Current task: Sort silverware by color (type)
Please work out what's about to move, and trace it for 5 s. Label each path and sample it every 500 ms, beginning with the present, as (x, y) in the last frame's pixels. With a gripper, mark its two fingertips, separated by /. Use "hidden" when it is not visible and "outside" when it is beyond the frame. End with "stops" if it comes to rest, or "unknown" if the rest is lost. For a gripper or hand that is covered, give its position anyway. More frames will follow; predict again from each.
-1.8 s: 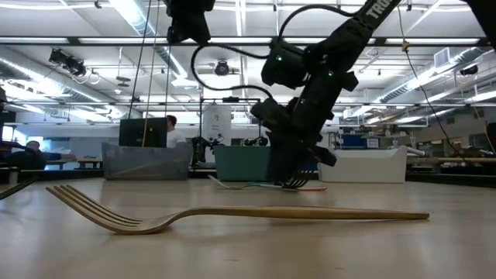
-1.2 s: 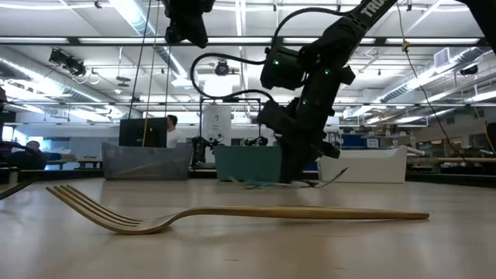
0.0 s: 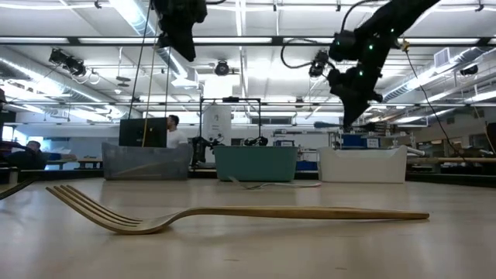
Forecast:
orange-handled fork: (274, 184) (274, 184) (274, 184) (274, 184) (274, 184) (274, 184) (274, 184) (269, 175) (260, 161) (252, 146) hidden
robot's left gripper: (192, 61)/(194, 59) (187, 63)/(189, 60) (150, 83)/(154, 80) (140, 96)/(144, 92) (158, 96)/(163, 92) (171, 95)/(176, 92) (175, 94)/(180, 90) (175, 94)/(181, 90) (183, 102)/(189, 99) (220, 95)/(225, 91) (225, 90)/(229, 87)
robot's right gripper: (345, 126)/(345, 126) (360, 153)/(361, 152) (360, 130)/(361, 129) (342, 115)/(343, 116) (300, 112)/(298, 115) (283, 155)/(280, 156) (276, 186)/(273, 186) (275, 191)/(274, 191) (263, 114)/(263, 114) (254, 131)/(254, 131) (255, 128)/(257, 129)

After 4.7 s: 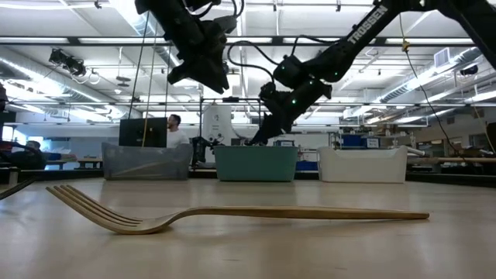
gold fork: (233, 212) (233, 212) (233, 212) (232, 213) (232, 213) (233, 213) (229, 208) (199, 137) (168, 120) (145, 144) (143, 145)
robot's left gripper: (223, 93)/(227, 89) (234, 78)/(238, 73) (250, 99)/(253, 93) (233, 116)/(235, 109) (219, 160)/(219, 153) (218, 228)/(221, 225) (210, 246)/(210, 246) (197, 121)/(197, 121) (151, 113)/(152, 113) (143, 145)/(143, 145) (139, 146)/(143, 147)
robot's right gripper: (254, 140)/(255, 141) (266, 106)/(269, 107) (299, 50)/(302, 52) (314, 52)/(318, 56) (317, 55)/(321, 59) (316, 62)/(321, 65) (316, 62)/(320, 65) (315, 64)/(319, 67) (315, 64)/(318, 67) (315, 64)/(318, 67) (304, 55)/(307, 60)

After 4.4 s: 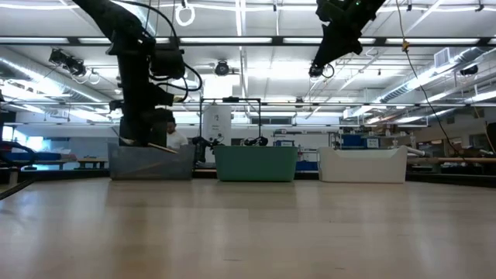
blue-handled fork: (8, 193) (8, 193) (8, 193) (8, 193) (8, 193) (8, 193) (8, 193) (5, 194) (89, 133) (180, 73) (212, 75)
robot's left gripper: (144, 145)/(145, 145) (138, 145)/(141, 146) (147, 117)/(152, 117) (94, 84)/(100, 80) (47, 61)/(55, 53) outside outside outside outside (203, 66)/(203, 65) (231, 79)/(231, 79)
robot's right gripper: (315, 64)/(318, 67) (312, 59)/(315, 63) (251, 39)/(252, 49) (227, 40)/(224, 53) (250, 42)/(248, 55) (251, 36)/(251, 50) (266, 30)/(265, 46) (263, 34)/(264, 50) (260, 19)/(262, 37) (228, 4)/(231, 19) (238, 30)/(242, 39)

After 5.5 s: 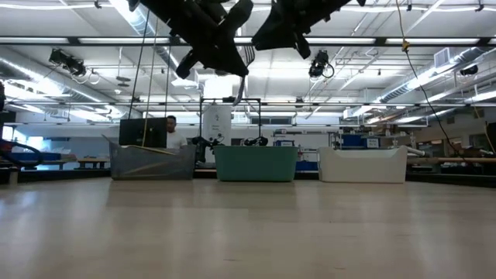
blue-handled fork: (244, 76) (250, 69) (263, 73) (306, 102) (352, 136) (348, 147) hidden hidden hidden hidden hidden
robot's left gripper: (246, 72)/(246, 72) (250, 68)/(250, 68) (255, 64)/(255, 64) (242, 57)/(246, 52) (214, 27)/(217, 23) (194, 37)/(198, 33) (153, 36)/(156, 31) (135, 44)/(135, 38) (133, 70)/(131, 63) (132, 81)/(130, 75) (132, 82)/(130, 76)
robot's right gripper: (254, 43)/(257, 49) (256, 51)/(260, 56) (253, 57)/(253, 58) (296, 89)/(296, 89) (336, 128)/(337, 128) (339, 138)/(342, 136) (310, 69)/(314, 71) (318, 26)/(321, 31) (323, 34)/(324, 42) (332, 57)/(333, 66) (343, 85)/(343, 93)

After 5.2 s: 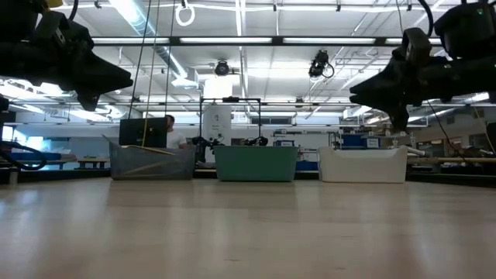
robot's right gripper: (349, 92)/(349, 100) (352, 101)/(352, 109) (353, 102)/(352, 109) (356, 74)/(355, 82) (374, 29)/(371, 39) (393, 6)/(388, 17) outside/(402, 3) stops

